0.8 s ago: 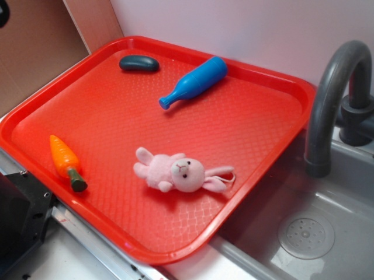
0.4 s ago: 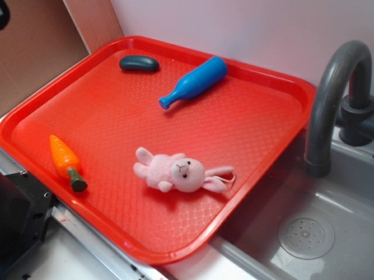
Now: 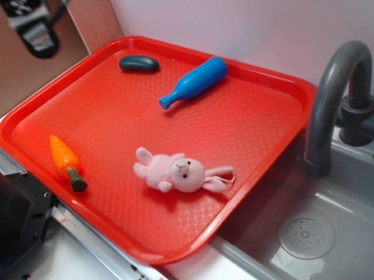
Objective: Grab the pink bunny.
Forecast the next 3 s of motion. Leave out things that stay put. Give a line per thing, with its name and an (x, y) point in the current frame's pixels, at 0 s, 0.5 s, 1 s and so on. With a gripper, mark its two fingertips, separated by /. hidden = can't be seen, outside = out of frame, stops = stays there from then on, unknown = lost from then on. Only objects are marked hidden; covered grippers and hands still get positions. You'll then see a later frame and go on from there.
pink plush bunny: (180, 173) (180, 173) (181, 172) (183, 169) (186, 165) (151, 72) (130, 16)
robot's right gripper: (38, 21)/(49, 48) (128, 69)/(117, 107) (167, 122)/(151, 161) (182, 159)/(167, 197) (187, 168)/(177, 198) (166, 85)/(168, 107) (90, 6)/(110, 17)

